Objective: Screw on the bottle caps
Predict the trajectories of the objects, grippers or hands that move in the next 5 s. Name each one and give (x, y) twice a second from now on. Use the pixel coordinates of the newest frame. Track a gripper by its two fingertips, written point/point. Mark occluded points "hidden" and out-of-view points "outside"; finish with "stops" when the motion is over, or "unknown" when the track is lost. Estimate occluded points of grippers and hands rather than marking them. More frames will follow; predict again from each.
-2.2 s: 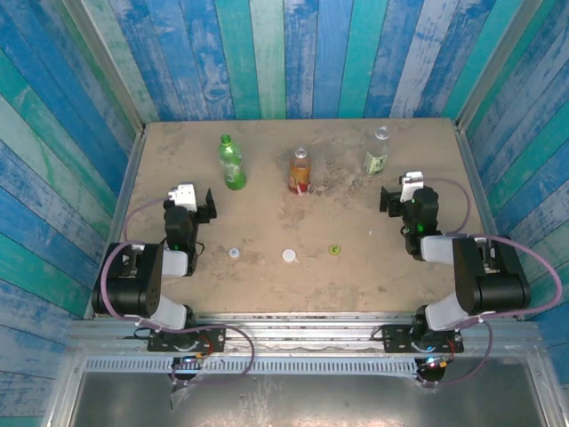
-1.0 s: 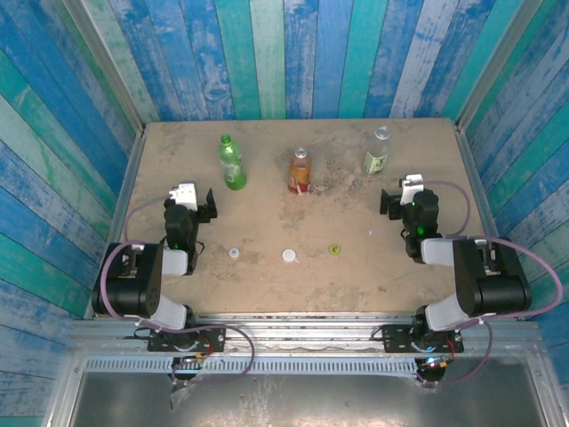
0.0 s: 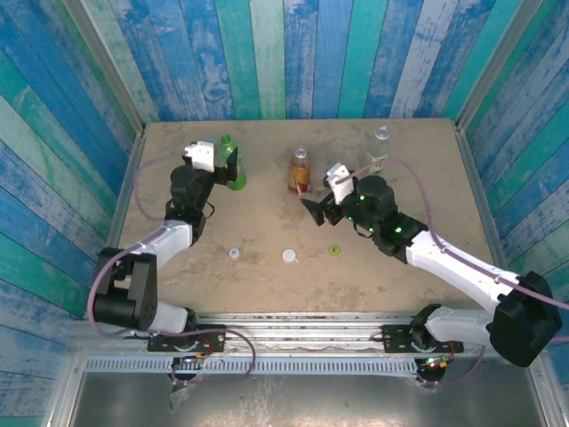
green plastic bottle: (232, 164) (232, 164) (232, 164) (232, 164) (238, 171) (263, 196) (288, 213) (298, 215) stops
robot's left gripper: (206, 143)/(236, 149) (215, 142)/(243, 148) (218, 148)/(247, 153) (226, 149)/(243, 153) (229, 155)/(245, 159) (252, 181)/(267, 190) (291, 194)/(301, 208) (298, 199)/(307, 213) (295, 193)/(311, 217) (288, 195)/(306, 218) (288, 195)/(307, 218)
robot's right gripper: (304, 199)/(329, 176) (274, 220)/(292, 189) (273, 221)/(291, 190) (273, 221)/(292, 191) (280, 219)/(302, 192) (308, 209)/(337, 189) (323, 217)/(353, 200) stops

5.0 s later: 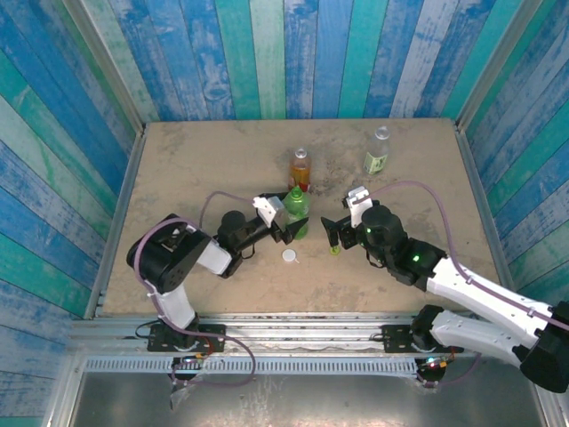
robot's left gripper: (288, 195)/(307, 218) (290, 194)/(308, 215) (294, 197)/(307, 212) (300, 203)/(310, 218) stops
robot's right gripper: (323, 218)/(355, 203) (323, 219)/(354, 204) (326, 218)/(358, 205) (333, 224)/(365, 214) (333, 241)/(353, 234) (330, 252)/(345, 246) (328, 251)/(341, 245) (328, 250)/(339, 246) (329, 250)/(338, 247) (327, 239)/(336, 235) (321, 219)/(330, 214)

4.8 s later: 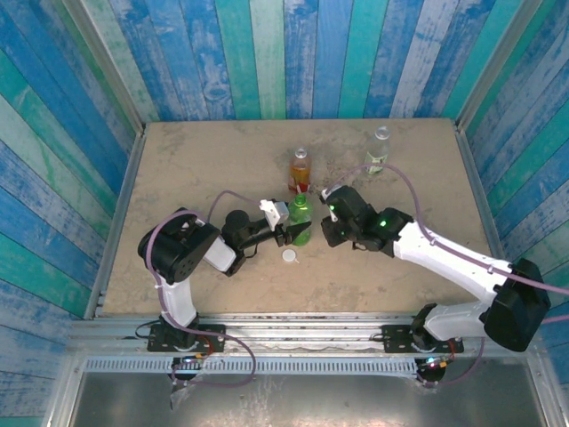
robot's right gripper: (324, 226)/(333, 221) (310, 204)/(319, 199) (295, 200)/(304, 194) (297, 200)/(306, 193) (295, 199)/(304, 193) (296, 200)/(304, 193) (293, 203)/(308, 192) (299, 194)/(308, 188) (300, 196)/(305, 192) (301, 196)/(306, 193) (301, 202)/(312, 194)

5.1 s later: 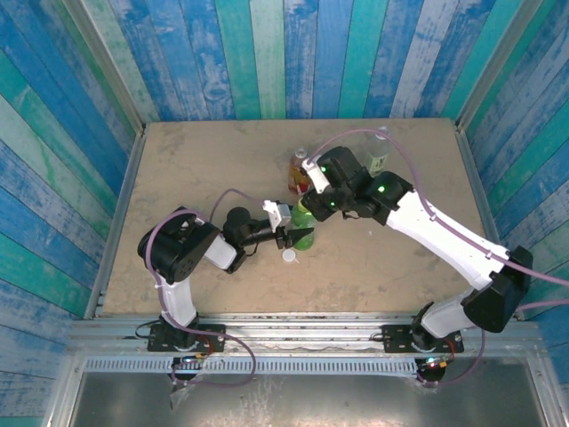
robot's right gripper: (303, 202)/(315, 194) (309, 198)/(319, 193) (305, 202)/(312, 198) (305, 204)/(309, 202) (307, 206)/(311, 204) (310, 207)/(320, 203) (305, 202)/(309, 200) (312, 211)/(315, 210) (306, 201)/(311, 199) (311, 217)/(313, 216) (307, 199)/(312, 198)

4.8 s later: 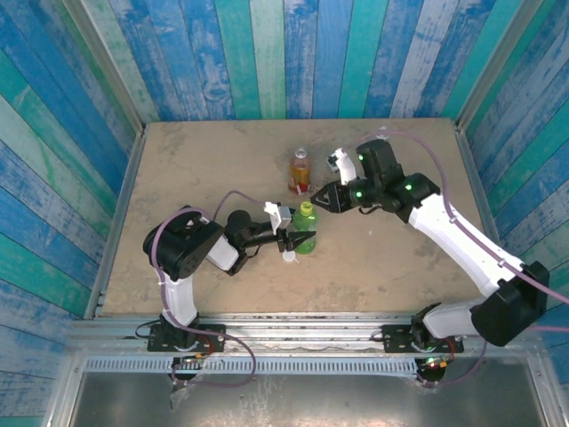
green plastic bottle: (305, 229) (305, 229) (305, 229) (305, 229) (305, 228) (303, 227) (299, 222) (294, 216) stops
robot's left gripper: (309, 214)/(314, 232) (309, 214)/(314, 232) (309, 214)/(314, 232) (308, 214)/(314, 232) (308, 213)/(314, 230) (307, 214)/(314, 230) (303, 210)/(311, 228) (302, 204)/(309, 222) (302, 205)/(309, 224) stops
robot's right gripper: (312, 200)/(318, 198) (310, 206)/(313, 205) (311, 203)/(316, 201) (311, 204)/(311, 204) (314, 207)/(318, 205) (310, 207)/(313, 206) (326, 217)/(337, 201) (323, 219)/(326, 196) (321, 220)/(320, 204) stops

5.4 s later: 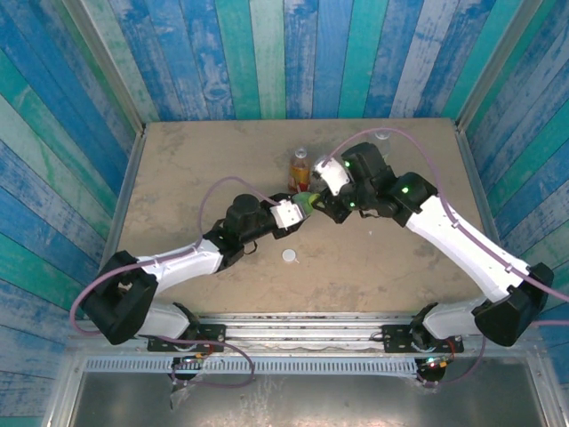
green plastic bottle: (291, 208) (293, 209) (293, 217) (292, 218) (292, 218) (293, 207) (293, 192) (294, 202) (293, 213) stops
green bottle cap: (315, 200) (320, 203) (321, 217) hidden hidden (321, 201) (322, 194) (325, 201) hidden hidden hidden
robot's left gripper: (300, 197)/(309, 215) (305, 197)/(312, 216) (305, 208)/(310, 227) (307, 210)/(311, 230) (308, 209)/(312, 229) (307, 205)/(312, 224) (303, 178)/(311, 195) (309, 191)/(314, 210) (314, 203)/(316, 223) stops
robot's right gripper: (314, 204)/(320, 197) (321, 204)/(334, 193) (331, 225)/(330, 199) (327, 225)/(323, 208) (326, 226)/(323, 210) (325, 221)/(324, 210) (319, 191)/(327, 188) (329, 209)/(340, 185) (334, 227)/(331, 205) (333, 226)/(330, 210) (330, 222)/(329, 211)

